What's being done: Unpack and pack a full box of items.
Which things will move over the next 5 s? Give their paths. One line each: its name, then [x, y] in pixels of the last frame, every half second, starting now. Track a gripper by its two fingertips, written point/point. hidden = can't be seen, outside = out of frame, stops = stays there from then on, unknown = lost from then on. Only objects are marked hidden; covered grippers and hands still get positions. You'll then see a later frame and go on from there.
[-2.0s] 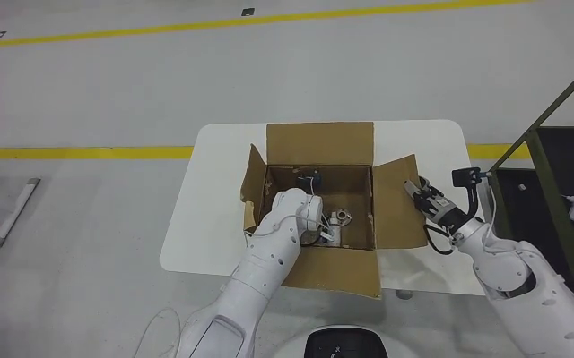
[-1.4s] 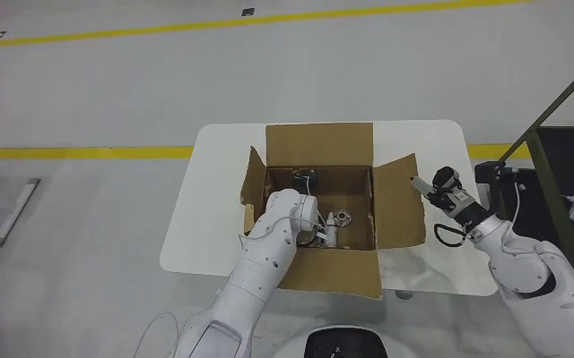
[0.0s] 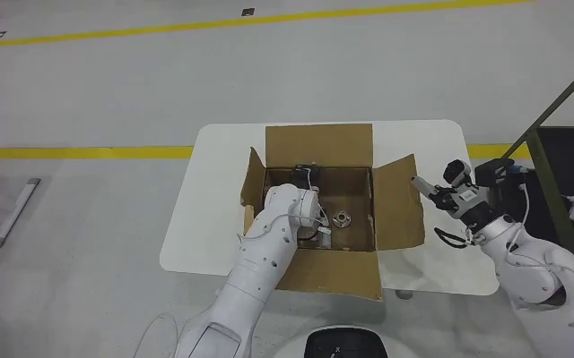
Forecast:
clear plastic water bottle: [310, 216] [308, 205] [306, 193] [298, 186] [284, 179] [222, 192] [207, 199] [210, 207] [214, 228] [217, 233] [223, 233]
robot's left gripper: [304, 210]/[322, 214] [295, 199]/[316, 203] [290, 179]/[314, 183] [292, 180]/[316, 184] [281, 171]/[305, 175] [198, 176]/[224, 177] [195, 192]/[219, 192] [194, 200]/[218, 202] [202, 217]/[223, 220] [209, 226]/[228, 231] [217, 227]/[237, 233]

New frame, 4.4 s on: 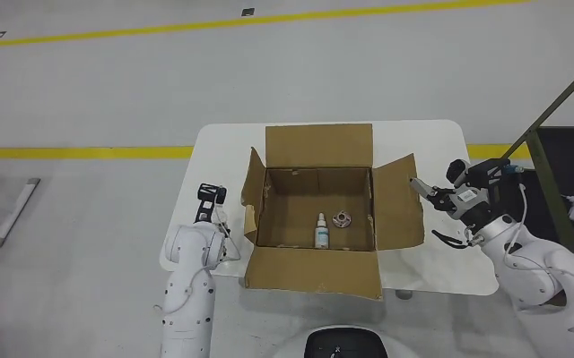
clear plastic water bottle: [216, 233] [222, 233] [228, 233] [233, 233] stops
robot's left gripper: [206, 224]/[225, 228] [216, 227]/[234, 233] [202, 219]/[246, 233] [183, 213]/[233, 222] [179, 213]/[229, 220] stops
robot's right gripper: [407, 183]/[453, 164] [407, 183]/[453, 164] [407, 183]/[453, 164] [403, 175]/[453, 154] [326, 200]/[367, 177] [320, 204]/[360, 177] [310, 213]/[359, 199] [312, 215]/[359, 202] [301, 230]/[344, 213] [297, 241]/[336, 224] [302, 241]/[330, 229]

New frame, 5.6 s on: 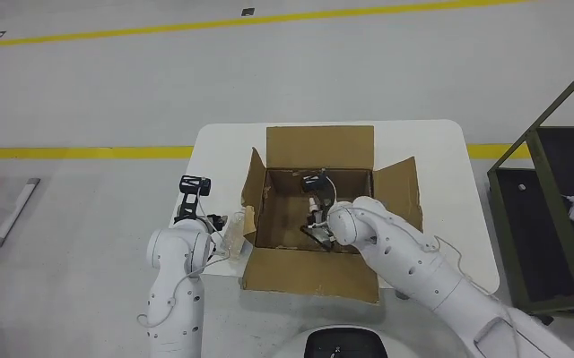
small white spray bottle: [318, 221] [345, 203] [400, 184] [430, 199] [416, 231] [411, 238] [411, 238] hidden hidden hidden hidden
robot's right gripper: [309, 217]/[318, 214] [336, 189]/[342, 190] [389, 172]/[386, 174] [443, 191]/[452, 193] [411, 219]/[421, 220] [404, 223]/[421, 224] [406, 212]/[439, 217] [428, 154]/[432, 155] [334, 182]/[334, 182] [332, 188]/[332, 188] [323, 207]/[323, 207]

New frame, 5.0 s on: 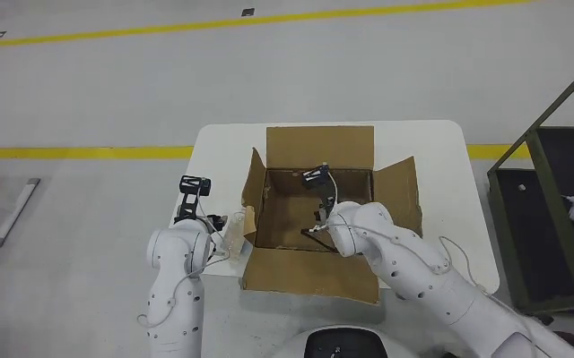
round metal flange: hidden hidden hidden hidden hidden hidden hidden hidden [309, 207] [308, 209] [392, 170]
robot's right gripper: [323, 207]/[323, 207] [332, 212]/[332, 211] [332, 212]/[349, 205] [331, 221]/[353, 210] [329, 220]/[349, 210] [328, 222]/[347, 213] [331, 217]/[338, 214] [312, 206]/[318, 203] [304, 201]/[309, 201] [305, 204]/[309, 204] [370, 147]/[374, 148]

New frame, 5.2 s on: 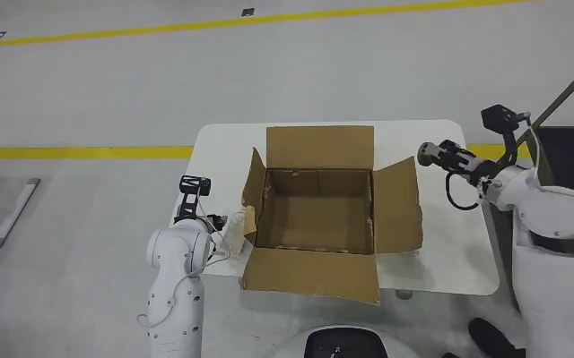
open cardboard box: [319, 210] [319, 210] [319, 210] [319, 210] [319, 210] [319, 210] [319, 210] [319, 210] [323, 207] [327, 197] [331, 190]
round metal flange: [425, 154] [435, 192] [441, 225] [436, 232] stops
robot's right gripper: [426, 147]/[432, 149] [438, 207]/[446, 210] [438, 220]/[447, 221] [432, 226]/[441, 228] [426, 222]/[447, 226] [469, 173]/[470, 173] [400, 195]/[423, 196] [419, 184]/[437, 188] [401, 191]/[401, 191] [407, 171]/[407, 171] [427, 165]/[427, 165]

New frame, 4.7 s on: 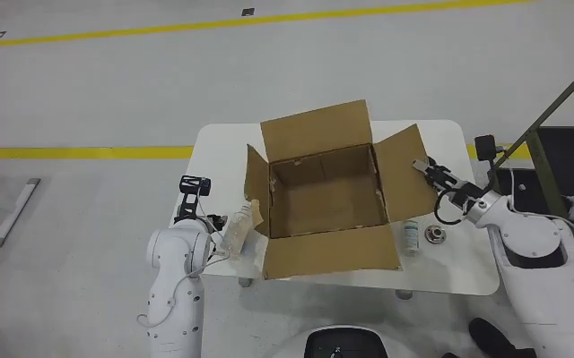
robot's left gripper: [179, 213]/[229, 220] [179, 213]/[229, 220] [179, 213]/[229, 220] [179, 213]/[229, 220] [179, 213]/[229, 220] [183, 213]/[233, 222] [205, 222]/[248, 244] [209, 221]/[251, 243] [217, 228]/[256, 244] [217, 227]/[254, 242] [226, 233]/[251, 243]
robot's right gripper: [412, 161]/[412, 162] [421, 171]/[421, 171] [424, 163]/[437, 175] [411, 179]/[448, 168] [415, 175]/[415, 175] stops

